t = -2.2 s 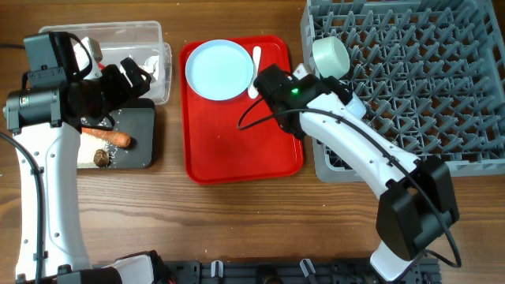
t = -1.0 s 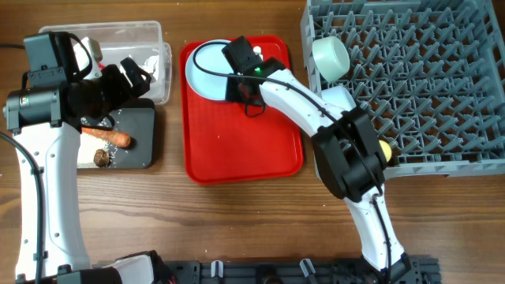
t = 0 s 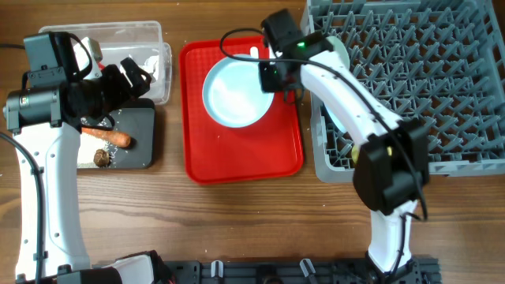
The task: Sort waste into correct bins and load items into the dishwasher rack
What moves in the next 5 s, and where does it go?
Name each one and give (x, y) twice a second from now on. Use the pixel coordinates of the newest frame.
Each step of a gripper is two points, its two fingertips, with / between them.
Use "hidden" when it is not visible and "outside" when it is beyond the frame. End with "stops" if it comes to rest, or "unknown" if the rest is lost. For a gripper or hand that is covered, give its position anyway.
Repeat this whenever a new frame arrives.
light blue plate: (238, 92) (292, 48) (365, 24) (380, 55) (380, 65) (381, 65) (381, 62) (382, 59) stops
robot's right gripper: (272, 84)/(273, 84) (332, 37)/(332, 37) (418, 11)/(419, 11) (427, 30)/(428, 29) (384, 46)/(408, 33) (343, 34)/(389, 20) (236, 69)/(276, 47) (248, 82)/(282, 71) (253, 88)/(281, 79) (252, 84)/(265, 83) (256, 95)/(257, 95)

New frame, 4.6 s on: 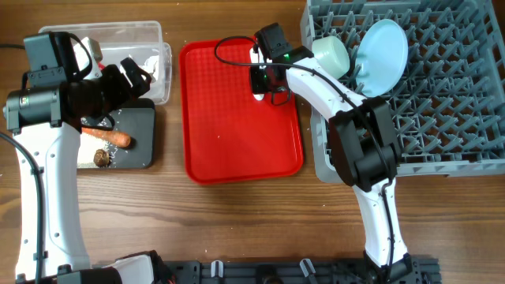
white plastic spoon: (256, 74) (255, 82) hidden hidden hidden (388, 133) stops
robot's left gripper: (115, 99)/(149, 78) (115, 99)/(149, 78) (115, 99)/(149, 78) (115, 99)/(149, 78) (115, 99)/(149, 78) (115, 99)/(149, 78) (115, 99)/(149, 78) (115, 99)/(149, 78) (115, 99)/(149, 78) (115, 99)/(149, 78) (119, 89)/(160, 82)
robot's right gripper: (254, 86)/(263, 85) (256, 96)/(258, 96) (390, 95)/(393, 95) (410, 139)/(412, 139) (396, 133)/(411, 134) (398, 114)/(450, 115) (399, 123)/(457, 116) (345, 148)/(387, 136) (346, 150)/(389, 141) stops

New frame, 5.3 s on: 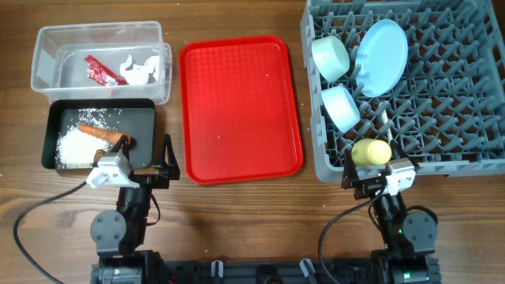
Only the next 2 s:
robot's left gripper: (126, 136)/(165, 135) (132, 152)/(170, 148) stops

